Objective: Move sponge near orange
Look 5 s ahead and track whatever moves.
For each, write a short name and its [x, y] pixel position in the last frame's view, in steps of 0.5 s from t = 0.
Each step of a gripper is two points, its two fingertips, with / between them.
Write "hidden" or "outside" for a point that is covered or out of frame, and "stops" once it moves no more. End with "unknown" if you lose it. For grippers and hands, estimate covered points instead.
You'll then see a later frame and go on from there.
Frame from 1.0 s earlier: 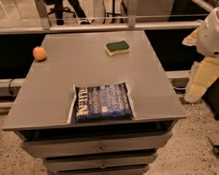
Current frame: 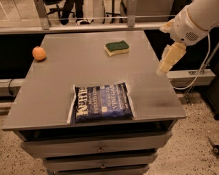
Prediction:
green and yellow sponge: [117, 48] [117, 48] [117, 48] [117, 48] [117, 48] [117, 48] [117, 47] [117, 44] [116, 35] [105, 37] [94, 39]
robot gripper: [159, 74]/[160, 29] [149, 63]/[153, 22] [144, 60]/[149, 21] [135, 58]/[143, 22] [124, 53]/[136, 26] [118, 55]/[131, 31] [115, 54]/[125, 35] [112, 51]/[120, 37] [110, 42]/[118, 29] [100, 45]/[106, 32] [89, 48]/[95, 34]

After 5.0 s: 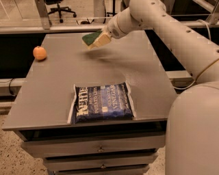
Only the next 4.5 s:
green and yellow sponge: [94, 39] [86, 42] [78, 44] [71, 46] [65, 49] [62, 50] [63, 51] stops
robot gripper: [89, 48]/[95, 34] [81, 50]/[87, 36] [73, 53]/[79, 39] [65, 54]/[72, 41] [59, 56]/[66, 43] [57, 58]/[64, 44] [57, 58]/[66, 42] [58, 59]/[69, 39] [60, 61]/[71, 38] [74, 54]/[86, 31]

